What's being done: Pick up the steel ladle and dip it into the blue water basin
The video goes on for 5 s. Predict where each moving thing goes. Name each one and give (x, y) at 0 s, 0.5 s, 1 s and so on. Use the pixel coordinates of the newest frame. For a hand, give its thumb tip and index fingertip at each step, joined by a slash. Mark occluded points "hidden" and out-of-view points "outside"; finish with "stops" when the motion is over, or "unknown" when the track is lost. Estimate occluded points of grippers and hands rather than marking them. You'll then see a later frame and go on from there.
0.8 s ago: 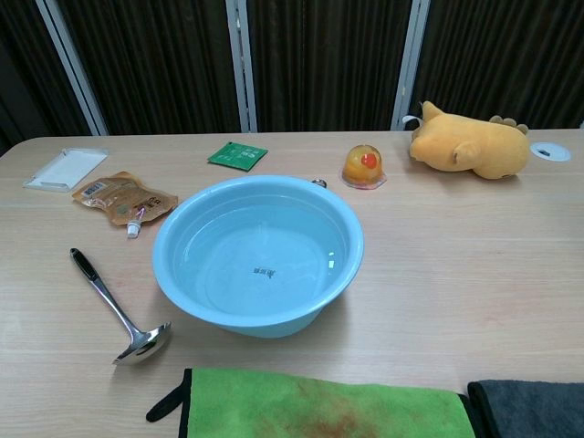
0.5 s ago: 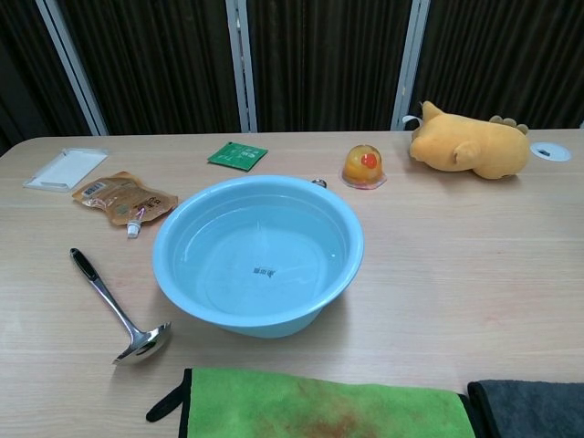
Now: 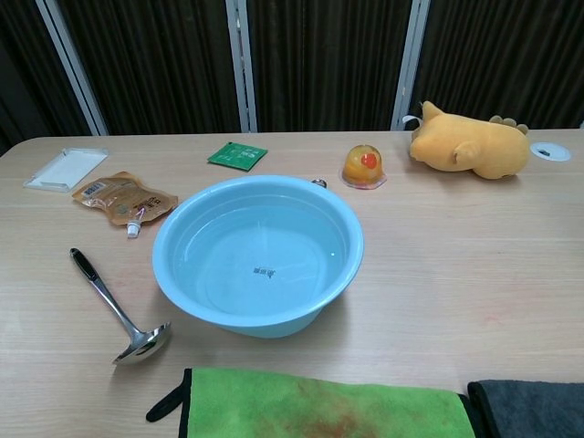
steel ladle: (123, 318) (123, 318) (123, 318) (123, 318) (129, 311) (130, 315) (116, 325) (102, 325) (119, 280) (179, 246) (222, 250)
five-fingered robot hand: outside outside (41, 275)/(53, 252) (89, 287)/(106, 262) (99, 291)/(110, 274) (95, 300)/(103, 289) (58, 304)/(64, 294) (19, 295)/(25, 282) (46, 252)/(52, 240) (116, 224)/(120, 214) (162, 232)/(166, 222)

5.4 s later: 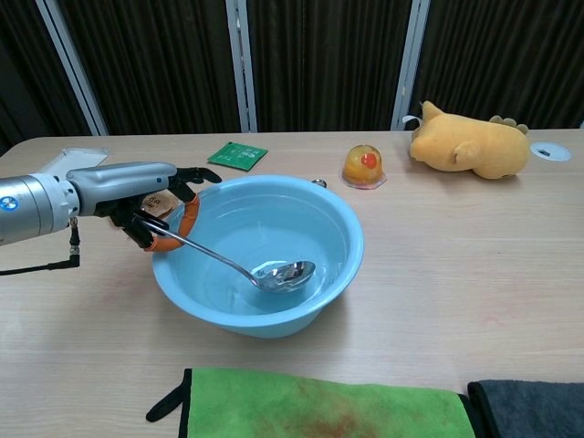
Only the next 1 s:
steel ladle: (235, 258) (230, 250) (208, 226)
five-fingered robot hand: (179, 242)/(183, 233) (169, 238)/(173, 229) (138, 211)/(142, 201)

